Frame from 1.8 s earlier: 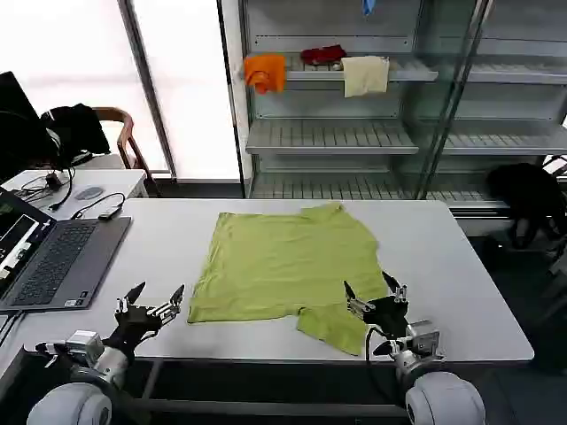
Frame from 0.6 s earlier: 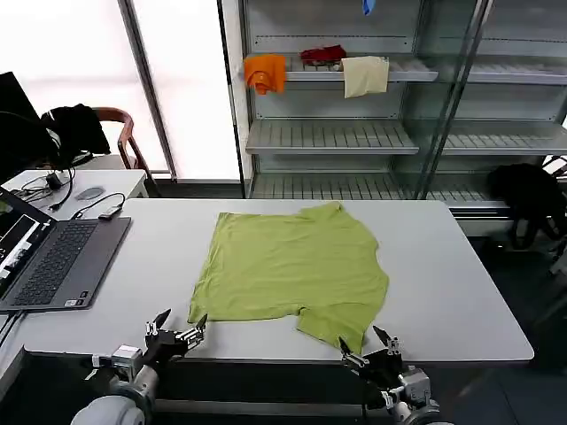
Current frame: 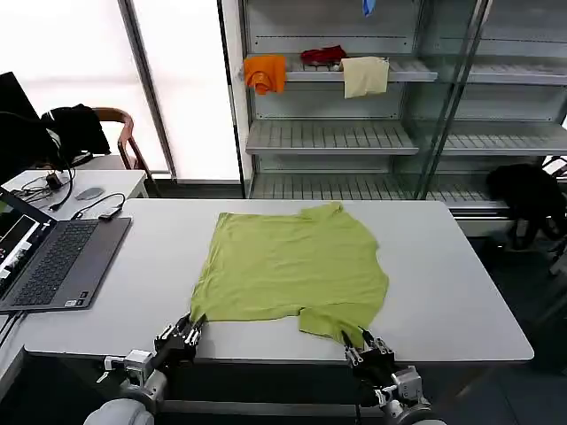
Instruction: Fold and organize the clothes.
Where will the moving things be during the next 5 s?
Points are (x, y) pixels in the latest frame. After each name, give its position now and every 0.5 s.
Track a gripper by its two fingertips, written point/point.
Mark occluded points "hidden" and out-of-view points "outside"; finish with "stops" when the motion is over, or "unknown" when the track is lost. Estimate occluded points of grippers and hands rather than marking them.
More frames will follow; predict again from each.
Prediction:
green T-shirt: (293, 270) (293, 269) (293, 265) (292, 256) (291, 249) stops
robot's left gripper: (198, 318)/(199, 318) (196, 311)/(196, 311) (197, 290)/(198, 290) (200, 270)/(200, 270) (203, 263)/(203, 263) (190, 262)/(218, 262) (186, 259)/(214, 259) (189, 271)/(217, 273) (187, 275)/(215, 276) (204, 280)/(204, 280) (209, 279)/(209, 279)
robot's right gripper: (349, 330)/(349, 330) (352, 317)/(352, 317) (351, 284)/(351, 284) (351, 266)/(351, 266) (346, 251)/(346, 251) (330, 242)/(358, 237) (338, 235)/(366, 230) (357, 264)/(386, 259) (370, 276)/(391, 273) (377, 279)/(377, 279) (375, 279)/(375, 279)

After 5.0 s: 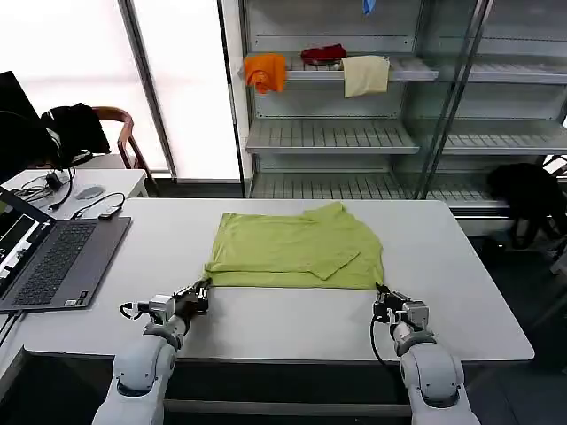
green T-shirt: (294, 250) (292, 252) (277, 272) (268, 285) stops
robot's left gripper: (209, 279)/(209, 279) (203, 279)/(203, 279) (181, 304)/(181, 304) (150, 323)/(183, 321) (142, 292)/(176, 291) (162, 251)/(192, 254) (180, 239)/(206, 242) (182, 241)/(206, 243) (189, 245)/(195, 246) (196, 244)/(196, 244) (183, 239)/(207, 242)
robot's right gripper: (375, 279)/(375, 279) (368, 279)/(368, 279) (359, 302)/(359, 302) (341, 323)/(373, 317) (335, 276)/(368, 270) (315, 236)/(343, 233) (311, 221)/(336, 218) (315, 228)/(339, 225) (325, 234)/(325, 234) (319, 234)/(319, 234) (311, 226)/(311, 226)

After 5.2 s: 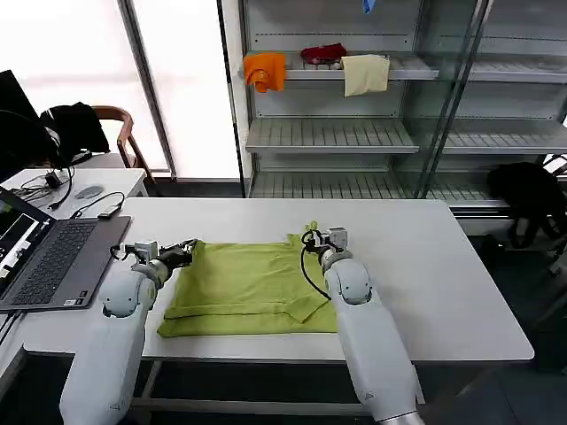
green T-shirt: (265, 286) (265, 286) (264, 284) (263, 282) (262, 284) (263, 291) (263, 299) stops
robot's left gripper: (184, 239)/(208, 242) (193, 240)/(203, 242) (199, 244)/(199, 244) (196, 238)/(196, 238) (191, 241)/(191, 241) (192, 263)/(192, 263) (188, 278)/(188, 278) (173, 281)/(199, 286) (167, 280)/(195, 284) (160, 287)/(189, 287) (165, 294)/(181, 293)
robot's right gripper: (309, 225)/(309, 225) (309, 224)/(309, 224) (307, 222)/(307, 222) (302, 222)/(302, 222) (310, 235)/(310, 235) (318, 260)/(318, 260) (327, 270)/(327, 270) (315, 283)/(343, 277) (334, 275)/(364, 268) (354, 248)/(386, 243) (358, 242)/(391, 236)

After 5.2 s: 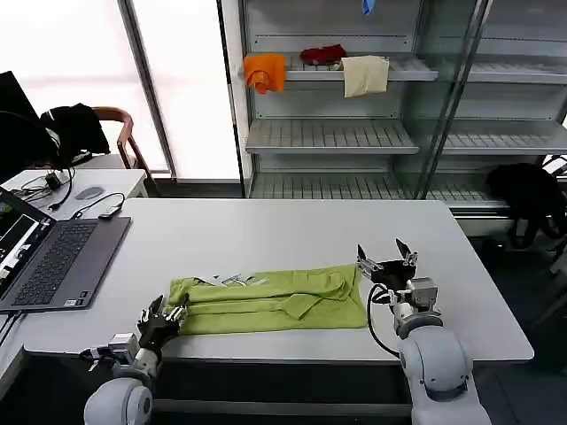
green T-shirt: (263, 302) (265, 301) (260, 299) (210, 293) (159, 286) (192, 291) (194, 293) stops
robot's left gripper: (175, 295)/(178, 295) (184, 296)/(184, 296) (174, 284)/(174, 284) (105, 260)/(105, 260) (98, 243)/(98, 243) (179, 254)/(179, 254) (217, 269)/(223, 270) (226, 273)/(256, 281) (212, 266)/(243, 271) (144, 270)/(175, 271) (139, 279)/(169, 278)
robot's right gripper: (359, 240)/(392, 234) (360, 235)/(393, 230) (364, 234)/(397, 229) (361, 235)/(393, 230) (357, 246)/(388, 241) (356, 251)/(387, 246) (354, 253)/(386, 248) (355, 251)/(387, 245) (355, 248)/(387, 243) (352, 249)/(384, 243) (353, 252)/(384, 246)

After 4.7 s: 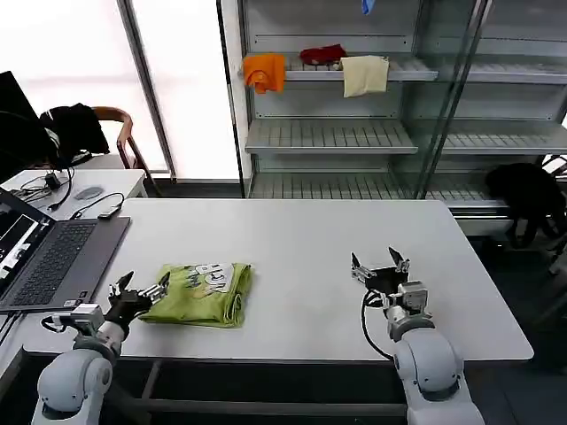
green T-shirt: (196, 295) (196, 295) (197, 295) (199, 294) (153, 279) (107, 262) (142, 264) (192, 273) (241, 282) (260, 285) (260, 285)
robot's left gripper: (138, 272)/(168, 272) (143, 282)/(172, 281) (163, 288)/(163, 288) (168, 288)/(168, 288) (125, 263)/(125, 263) (78, 228)/(78, 228) (153, 247)/(153, 247) (238, 262)/(238, 262) (274, 257)/(303, 270) (256, 244)/(286, 252) (190, 248)/(219, 250)
robot's right gripper: (353, 250)/(385, 244) (352, 253)/(383, 247) (353, 252)/(384, 246) (354, 250)/(385, 244) (355, 249)/(387, 244) (358, 255)/(389, 249) (373, 263)/(404, 258) (373, 259)/(404, 254) (355, 256)/(386, 252) (305, 265)/(333, 264) (289, 279)/(316, 281)

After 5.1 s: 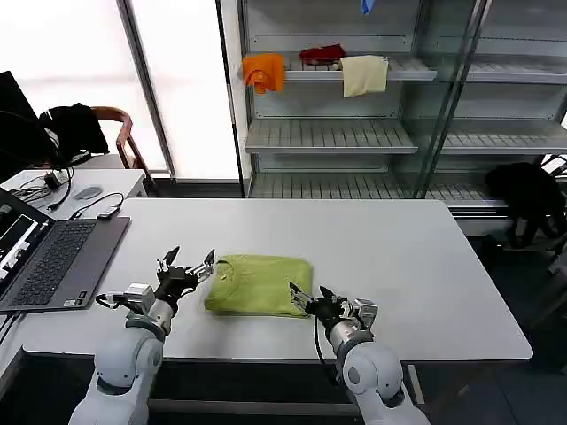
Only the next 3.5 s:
green T-shirt: (260, 285) (260, 285) (265, 285) (278, 284) (285, 284) stops
robot's left gripper: (183, 247)/(213, 249) (164, 248)/(194, 248) (160, 250)/(191, 250) (159, 249)/(190, 250) (159, 251)/(189, 253) (145, 255)/(175, 256) (134, 253)/(164, 252) (139, 256)/(169, 254)
robot's right gripper: (295, 281)/(311, 282) (303, 287)/(303, 287) (309, 281)/(309, 281) (324, 270)/(324, 270) (316, 276)/(344, 278) (349, 271)/(379, 267) (386, 262)/(419, 257) (392, 266)/(425, 259)

